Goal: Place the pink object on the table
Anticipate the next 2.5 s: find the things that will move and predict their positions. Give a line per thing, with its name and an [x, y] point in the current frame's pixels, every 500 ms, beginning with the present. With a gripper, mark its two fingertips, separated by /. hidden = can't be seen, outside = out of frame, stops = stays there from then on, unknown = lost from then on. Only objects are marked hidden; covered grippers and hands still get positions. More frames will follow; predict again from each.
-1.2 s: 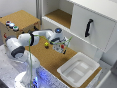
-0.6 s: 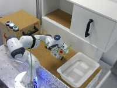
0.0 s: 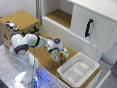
pinkish-red cube: [62, 55] [63, 56] stops
gripper: [63, 54]/[62, 53] [65, 55]/[63, 54] [66, 54]/[62, 51] [65, 52]/[60, 48] [64, 48]/[59, 44] [61, 42]/[56, 39]

